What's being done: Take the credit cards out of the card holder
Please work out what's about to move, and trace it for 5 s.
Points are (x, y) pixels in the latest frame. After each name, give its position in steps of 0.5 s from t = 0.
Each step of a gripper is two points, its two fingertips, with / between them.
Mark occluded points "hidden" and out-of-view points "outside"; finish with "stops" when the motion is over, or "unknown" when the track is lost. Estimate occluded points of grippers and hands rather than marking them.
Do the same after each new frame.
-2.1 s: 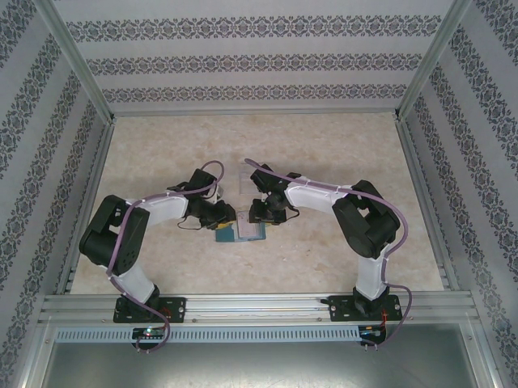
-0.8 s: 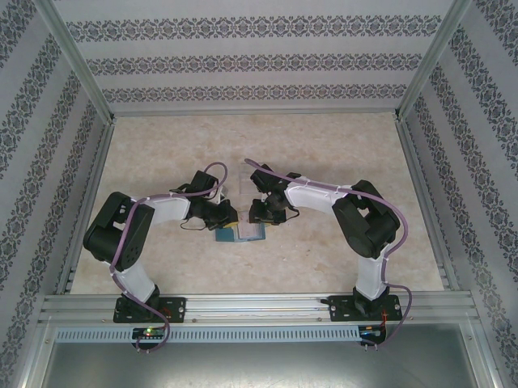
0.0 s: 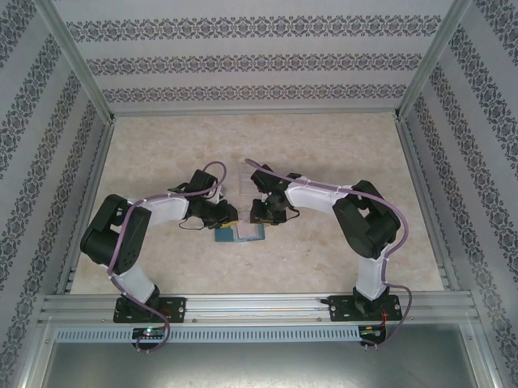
pale pink credit card: (246, 225) (246, 225) (245, 224) (245, 224) (245, 224) (241, 223) (236, 224) (235, 224) (235, 224) (235, 224) (233, 217)
robot's left gripper: (234, 222)/(238, 220) (238, 223)/(239, 222) (236, 221)/(237, 220) (237, 220)/(239, 219) (239, 219)/(239, 219) (235, 218)/(235, 218) (230, 218)/(230, 218) (228, 219)/(228, 219) (232, 220)/(233, 220) (232, 218)/(232, 218) (232, 208)/(232, 207)
robot's right gripper: (255, 222)/(264, 223) (256, 222)/(264, 223) (256, 222)/(264, 223) (256, 223)/(263, 223) (256, 223)/(262, 224) (256, 223)/(262, 224) (256, 223)/(263, 223) (256, 223)/(263, 223) (256, 223)/(263, 223) (256, 222)/(265, 223) (263, 209)/(272, 210)

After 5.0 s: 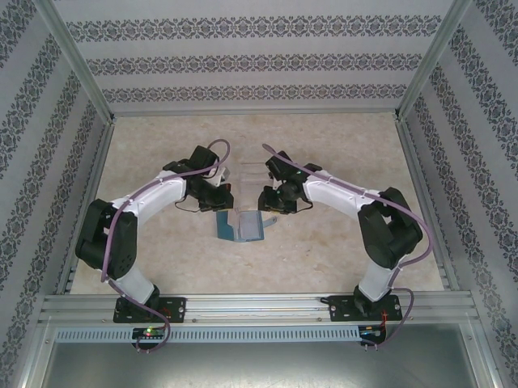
pale pink credit card: (233, 217) (237, 209) (244, 191) (251, 173) (254, 170) (253, 177) (253, 183) stops
robot's left gripper: (232, 208)/(232, 208) (239, 198)/(239, 198) (251, 165)/(251, 165) (258, 166)/(258, 167) (255, 174)/(255, 175) (256, 184)/(256, 184) (256, 185)/(256, 189) (255, 177)/(255, 182) (255, 176)/(255, 178) (255, 177)/(255, 180) (255, 172)/(255, 176)
robot's right gripper: (263, 209)/(272, 211) (284, 201)/(293, 204) (290, 199)/(299, 201) (291, 201)/(300, 203) (295, 201)/(304, 204) stops

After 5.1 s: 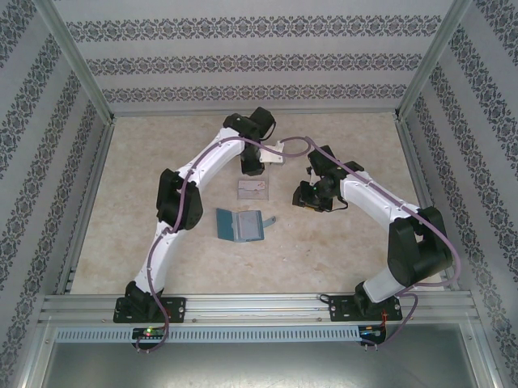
robot's left gripper: (255, 168)/(256, 172) (250, 163)/(253, 168) (243, 175)/(248, 178) (238, 180)/(245, 181) (240, 191)/(246, 190) (247, 212)/(251, 211) (255, 227)/(258, 226) (256, 230)/(260, 228) (251, 230)/(257, 230) (244, 229)/(253, 229) (234, 224)/(246, 226)
robot's right gripper: (296, 204)/(306, 207) (281, 204)/(290, 207) (270, 216)/(278, 218) (268, 222)/(270, 222) (272, 223)/(274, 223) (272, 222)/(277, 222) stops

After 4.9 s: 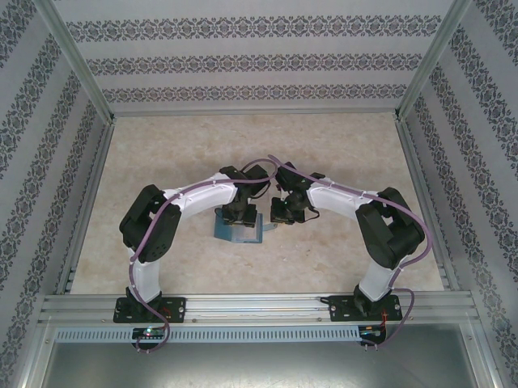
robot's left gripper: (235, 225)/(247, 226) (233, 224)/(239, 225) (233, 224)/(234, 225) (223, 232)/(228, 233) (216, 230)/(224, 232) (217, 220)/(224, 221) (239, 227)/(243, 227) (238, 224)/(242, 223) (240, 226)/(244, 225) (238, 228)/(242, 226) (237, 229)/(242, 228)
robot's right gripper: (275, 221)/(278, 221) (275, 221)/(278, 222) (277, 221)/(278, 222) (280, 221)/(281, 221) (280, 221)/(281, 221) (278, 220)/(279, 221) (278, 220)/(282, 221) (264, 218)/(268, 218) (260, 225)/(267, 227) stops

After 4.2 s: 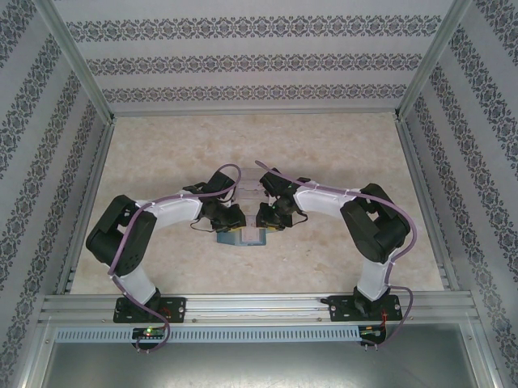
pale pink credit card: (251, 230) (250, 230) (249, 230) (248, 230) (248, 230) (248, 230) (246, 230) (245, 229) (245, 229) (240, 229) (238, 228)
robot's left gripper: (240, 227)/(244, 226) (237, 228)/(242, 227) (237, 229)/(241, 228) (234, 228)/(237, 228) (235, 227)/(240, 226) (235, 229)/(242, 228) (234, 228)/(239, 227) (237, 229)/(242, 227) (240, 226)/(241, 226) (233, 224)/(233, 224) (228, 222)/(228, 222)

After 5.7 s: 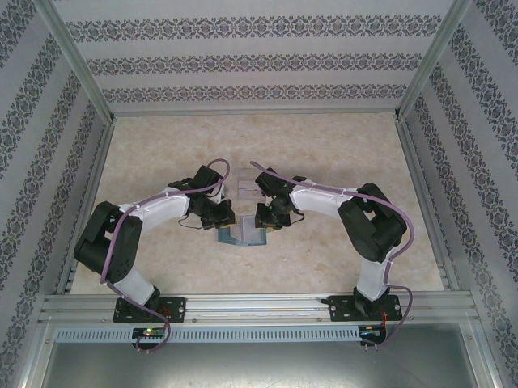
pale pink credit card: (236, 228) (241, 214) (246, 200) (252, 187) (255, 181) (254, 182) (253, 185) (253, 189) stops
robot's left gripper: (233, 224)/(234, 223) (233, 222)/(233, 221) (236, 208)/(237, 208) (246, 190)/(246, 191) (248, 180)/(248, 180) (248, 178)/(248, 178) (251, 183)/(251, 183) (253, 179)/(253, 184) (254, 176)/(255, 180) (253, 173)/(256, 176) (245, 181)/(249, 182)
robot's right gripper: (260, 227)/(266, 228) (260, 226)/(267, 227) (271, 214)/(278, 215) (288, 209)/(296, 211) (294, 211)/(302, 213) (297, 210)/(305, 213) (299, 210)/(307, 213) (299, 210)/(307, 213) (296, 211)/(304, 214) (287, 214)/(294, 216) (275, 219)/(282, 221)

